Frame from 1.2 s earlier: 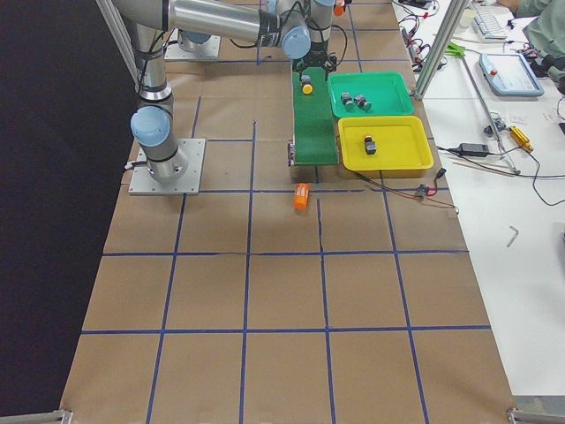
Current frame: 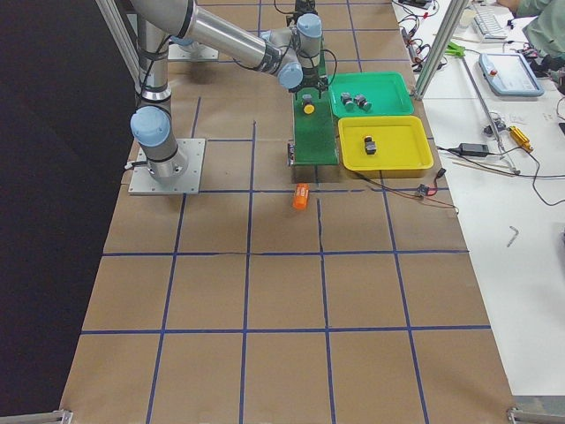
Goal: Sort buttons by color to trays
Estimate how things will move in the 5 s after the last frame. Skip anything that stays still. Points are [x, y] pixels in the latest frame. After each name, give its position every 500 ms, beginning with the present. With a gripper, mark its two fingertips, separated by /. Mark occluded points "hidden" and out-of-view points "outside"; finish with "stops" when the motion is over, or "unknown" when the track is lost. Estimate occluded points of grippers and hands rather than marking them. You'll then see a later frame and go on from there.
yellow push button: [308, 105] [311, 114] [319, 118] [341, 112] [362, 112] [383, 127] [382, 136] stops
orange cylinder: hidden hidden hidden hidden hidden hidden [313, 90] [313, 95] [313, 103] [314, 111] [314, 120]
robot's left gripper: [303, 42]/[292, 42] [311, 35]/[293, 36] [309, 16]/[292, 21] outside/[286, 7] outside outside stops
robot's right gripper: [297, 98]/[318, 97] [300, 111]/[320, 110] [307, 120]/[317, 120] [321, 113]/[332, 112] [360, 109]/[371, 108] [378, 127]/[388, 126] [376, 127]/[395, 123] [368, 104]/[393, 103] [348, 75]/[370, 86] [326, 53]/[335, 70] [306, 51]/[305, 68]

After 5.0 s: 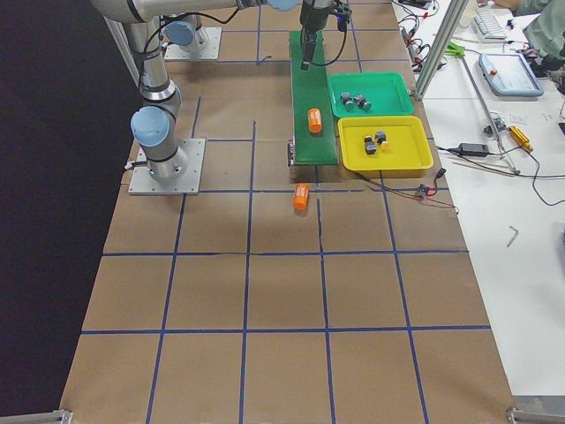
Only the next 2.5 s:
orange cylinder: [314, 121] [315, 129] [316, 138] [318, 149] [321, 172] [325, 196]

